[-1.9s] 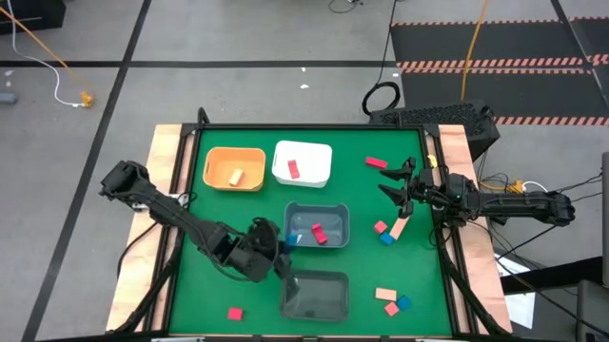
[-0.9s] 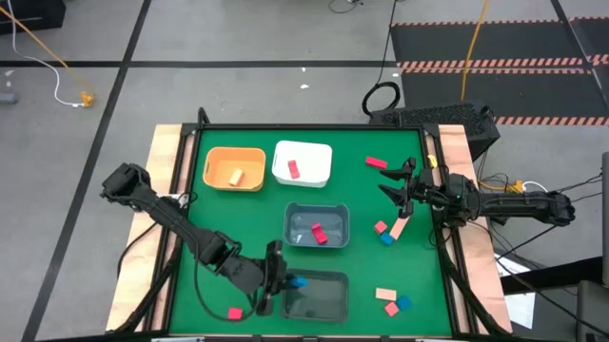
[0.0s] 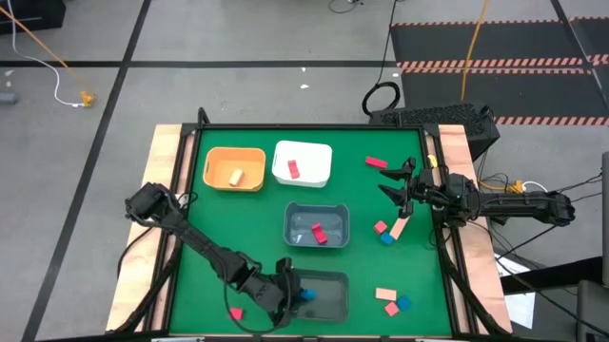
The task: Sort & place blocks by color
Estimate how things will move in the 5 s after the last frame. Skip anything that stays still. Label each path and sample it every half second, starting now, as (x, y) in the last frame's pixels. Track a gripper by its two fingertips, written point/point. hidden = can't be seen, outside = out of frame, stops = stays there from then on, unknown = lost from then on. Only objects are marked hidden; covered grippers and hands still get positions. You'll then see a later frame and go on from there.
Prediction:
blue rectangular block: (305, 294) (308, 301) (310, 306) stops
red cube: (235, 314) (235, 314) (235, 314) (235, 314) (235, 314) (235, 314) hidden hidden hidden (284, 228) (295, 224)
robot's left gripper: (307, 295)/(307, 301) (310, 293)/(310, 306) (305, 288)/(305, 304) (254, 309)/(254, 323) (229, 327)/outside (232, 311)/(227, 325) (236, 308)/(231, 322) (238, 304)/(235, 318) (243, 301)/(242, 310) (267, 248)/(267, 257) (307, 209)/(308, 218)

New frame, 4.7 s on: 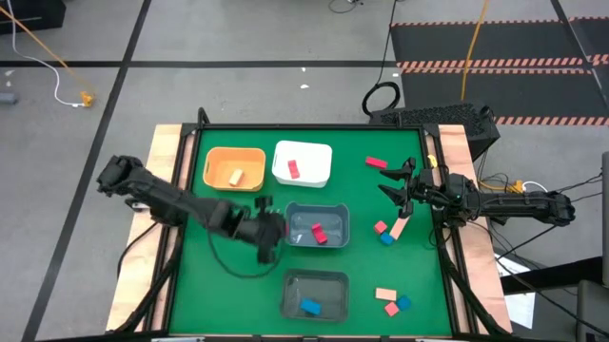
red cube: (284, 228) (303, 222) hidden (299, 237) stops
robot's left gripper: (284, 225)/(284, 234) (310, 213)/(311, 222) (312, 219)/(314, 229) (321, 214)/(324, 224) (321, 178)/(324, 189) (307, 159)/(312, 169) (297, 150)/(301, 160) (287, 144)/(291, 155) (282, 142)/(286, 153) stops
robot's right gripper: (379, 185)/(380, 172) (379, 185)/(380, 173) (379, 185)/(380, 172) (379, 185)/(380, 172) (379, 185)/(380, 172) (384, 179)/(384, 168) (398, 160)/(397, 153) (399, 148)/(399, 140) (377, 143)/(385, 138) (374, 159)/(383, 156) (371, 163)/(380, 153)

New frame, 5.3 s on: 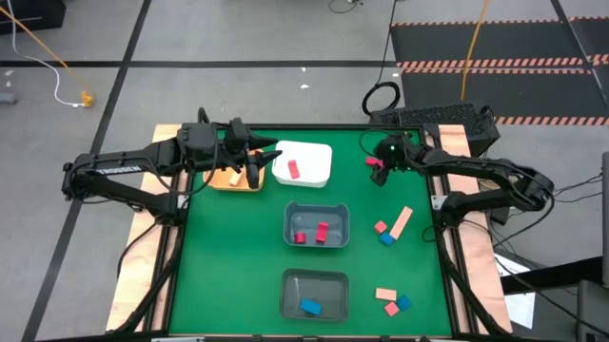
red rectangular block: (376, 162) (376, 162) (376, 162) (364, 166) (347, 177) (335, 205) (324, 219) (320, 225) (314, 234) stops
robot's left gripper: (278, 141)/(282, 151) (277, 144)/(281, 155) (276, 145)/(281, 155) (276, 145)/(280, 155) (275, 143)/(280, 153) (274, 144)/(279, 154) (271, 150)/(275, 159) stops
robot's right gripper: (370, 162)/(377, 152) (370, 167)/(377, 157) (372, 167)/(375, 164) (363, 158)/(365, 156) (345, 178)/(345, 174) (333, 206)/(332, 202) (322, 220)/(322, 217) (322, 223)/(323, 219) (324, 219)/(325, 212) (353, 205)/(358, 199) (370, 222)/(377, 216)

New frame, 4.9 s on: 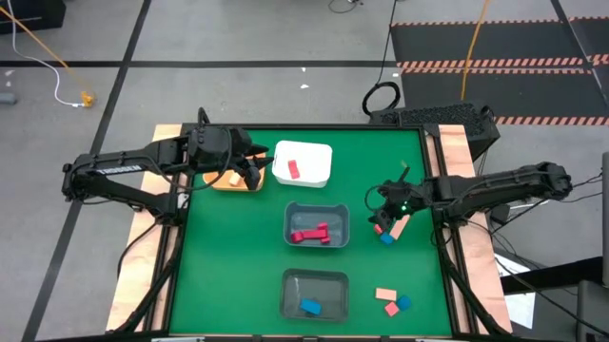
pink cube: (380, 227) hidden hidden hidden (351, 180) (340, 171) (324, 160) (320, 163) stops
robot's right gripper: (368, 219)/(374, 213) (374, 222)/(381, 216) (373, 230)/(381, 223) (376, 231)/(380, 227) (359, 204)/(363, 201) (334, 163)/(337, 161) (317, 161)/(320, 158) (314, 162)/(320, 156) (325, 170)/(331, 163) (364, 205)/(374, 203) (381, 229)/(395, 230)

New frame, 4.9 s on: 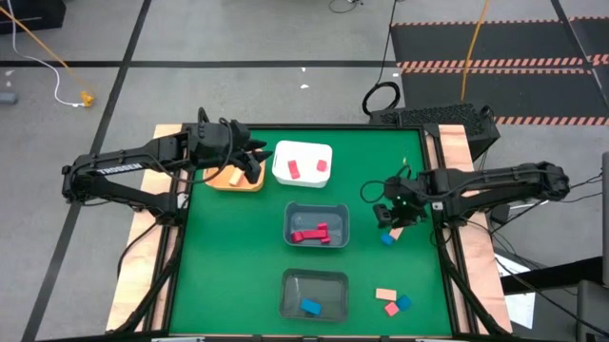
long wooden block: (401, 222) (401, 222) (401, 222) (401, 223) (394, 214) (376, 189) (357, 164) (338, 147) (317, 141) (308, 145) (307, 147)
robot's left gripper: (267, 144)/(272, 152) (263, 147)/(269, 156) (260, 138)/(267, 146) (254, 124)/(261, 133) (249, 116)/(256, 125) (262, 134)/(266, 142) (290, 148)/(292, 157) (311, 146)/(314, 156) (312, 140)/(317, 151) (310, 133)/(316, 144) (312, 142)/(314, 145)
robot's right gripper: (379, 228)/(391, 228) (394, 223)/(409, 229) (388, 223)/(401, 231) (391, 225)/(402, 232) (390, 226)/(396, 229) (353, 190)/(357, 191) (349, 163)/(351, 161) (331, 150)/(335, 146) (314, 145)/(318, 139) (308, 145)/(312, 139) (302, 159)/(307, 148)

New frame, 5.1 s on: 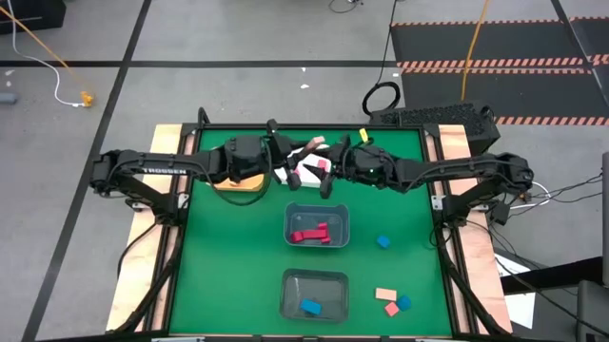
long wooden block: (307, 147) (283, 139) (242, 172) (242, 176) (245, 176) stops
blue cube: (383, 241) (383, 241) (383, 241) (383, 241) (383, 241) (383, 241) hidden hidden hidden hidden (336, 241)
robot's left gripper: (312, 143)/(314, 147) (288, 136)/(290, 140) (247, 149)/(249, 152) (251, 166)/(254, 169) (252, 165)/(257, 169) (269, 143)/(276, 150) (275, 122)/(282, 130) (274, 123)/(281, 131) (274, 124)/(281, 132) (278, 146)/(283, 156) (280, 159)/(284, 169)
robot's right gripper: (305, 163)/(311, 151) (344, 179)/(351, 171) (353, 214)/(361, 210) (363, 230)/(372, 226) (371, 242)/(379, 237) (380, 242)/(389, 235) (377, 240)/(389, 232) (375, 246)/(386, 237) (378, 244)/(383, 240) (357, 229)/(360, 226) (333, 244)/(333, 240)

